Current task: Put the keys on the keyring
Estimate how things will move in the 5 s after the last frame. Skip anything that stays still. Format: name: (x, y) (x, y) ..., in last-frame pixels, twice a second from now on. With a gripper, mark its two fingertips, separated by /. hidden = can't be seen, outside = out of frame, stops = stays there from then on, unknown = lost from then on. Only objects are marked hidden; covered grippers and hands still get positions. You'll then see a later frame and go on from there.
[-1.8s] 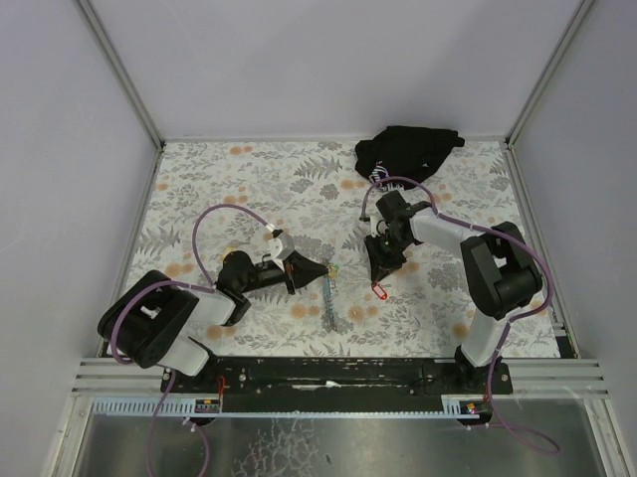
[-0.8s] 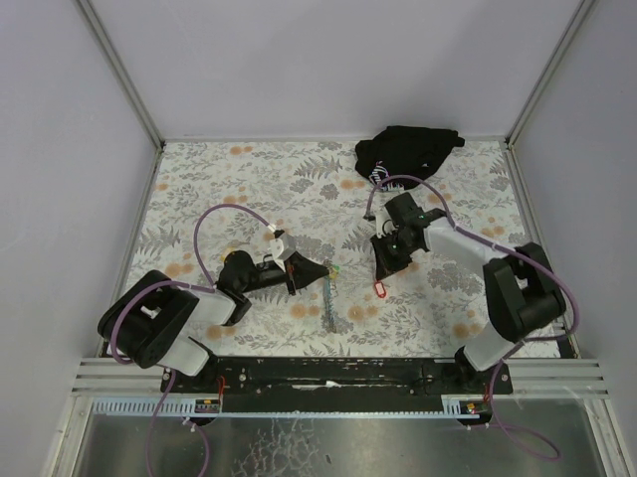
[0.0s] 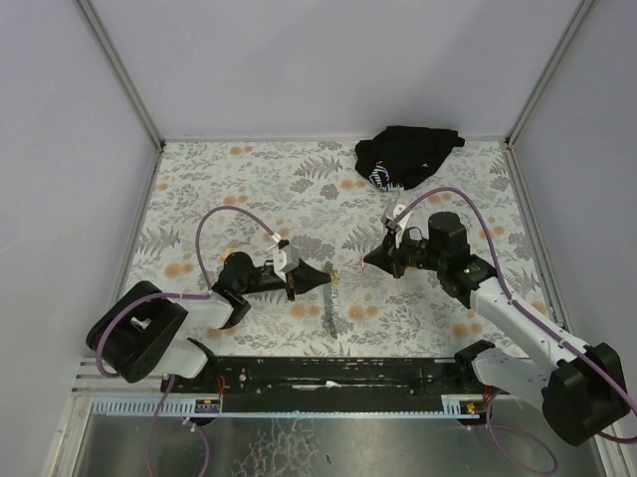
key with red tag: (363, 264) (353, 270) (347, 277) (342, 283) (340, 289) stops
robot's right gripper: (365, 258)/(365, 258) (355, 263)/(355, 263) (344, 276)/(344, 276) (342, 281)/(342, 281) (340, 285)/(340, 285) stops

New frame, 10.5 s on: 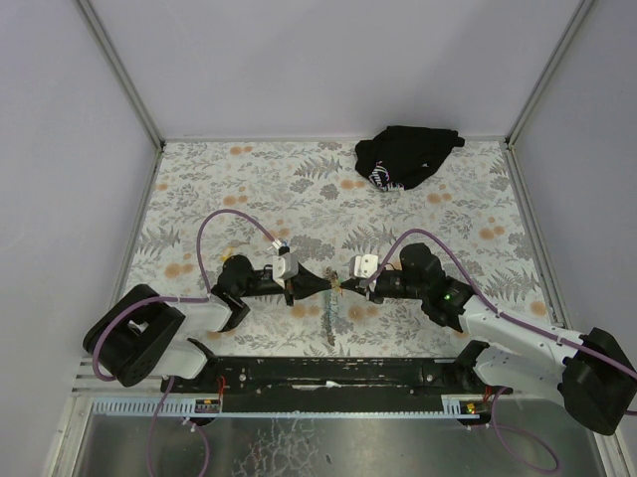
robot's left gripper: (333, 286)/(333, 286) (333, 285)/(333, 285) (334, 286)/(334, 286) (335, 288)/(335, 288) (336, 284)/(336, 284) (331, 275)/(331, 275) (332, 274)/(332, 274) (327, 269)/(331, 275) (333, 275)/(336, 286) (340, 285)/(341, 287) (339, 283)/(339, 283)

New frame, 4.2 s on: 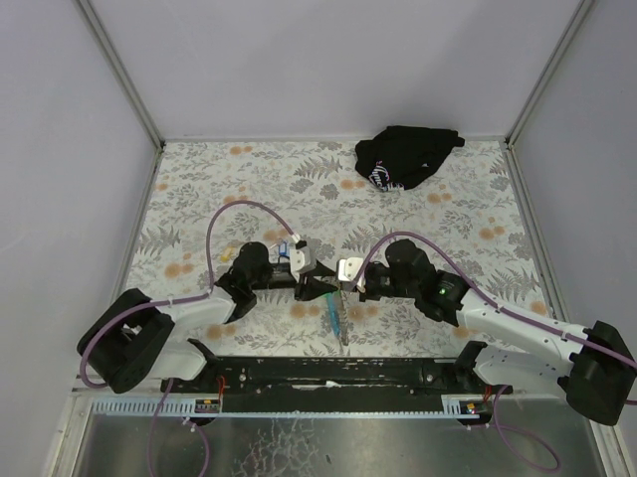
robot's left gripper: (338, 277)/(339, 289) (340, 285)/(340, 285) (337, 282)/(337, 282) (333, 277)/(333, 277) (328, 270)/(331, 275) (329, 275)/(333, 286) (336, 276)/(337, 288) (338, 283)/(338, 285) (338, 282)/(338, 282) (331, 278)/(331, 278) (332, 274)/(332, 274)

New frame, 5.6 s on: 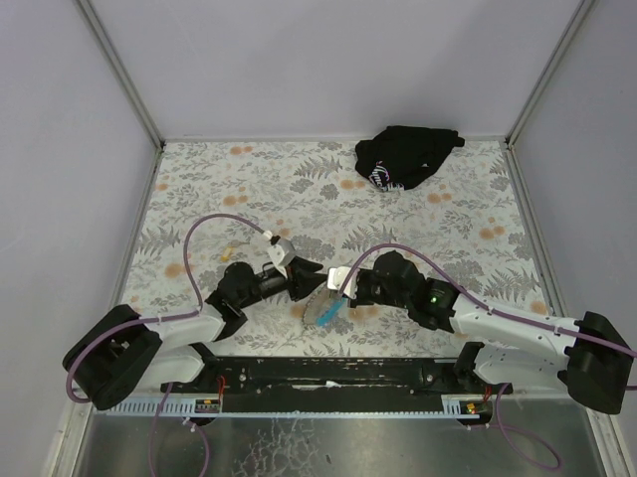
large keyring with blue handle: (324, 305) (322, 304) (322, 306) (322, 305) (322, 308) (323, 304) (325, 305) (328, 305) (343, 306) (355, 298) (362, 290)
key with green tag: (341, 297) (346, 304) (347, 309) (351, 307) (348, 301) (349, 301) (349, 302) (348, 299) (363, 298) (373, 291) (379, 286)
robot's left gripper: (325, 268)/(330, 275) (332, 268)/(334, 281) (336, 273)/(336, 286) (340, 274)/(339, 287) (341, 281)/(339, 290) (340, 285)/(340, 286) (340, 283)/(340, 284) (340, 277)/(340, 277) (346, 274)/(346, 274) (360, 263)/(360, 264) (335, 242)/(352, 256)
robot's right gripper: (339, 281)/(339, 281) (342, 283)/(342, 283) (343, 283)/(343, 283) (340, 283)/(340, 283) (339, 281)/(339, 281) (342, 281)/(342, 281) (345, 282)/(345, 282) (347, 281)/(347, 281) (354, 279)/(354, 278) (372, 264)/(381, 255) (383, 266)/(398, 254)

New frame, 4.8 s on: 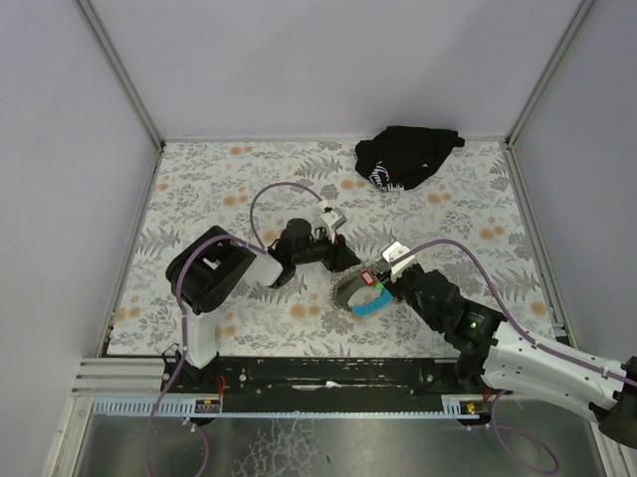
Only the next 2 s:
robot's left gripper: (355, 254)/(359, 258) (305, 218)/(330, 232) (246, 218)/(276, 215) (215, 232)/(247, 230) (213, 236)/(246, 233)
robot's right gripper: (381, 266)/(392, 256) (384, 270)/(416, 250) (416, 259)/(454, 247) (430, 260)/(469, 251) (428, 260)/(466, 252)

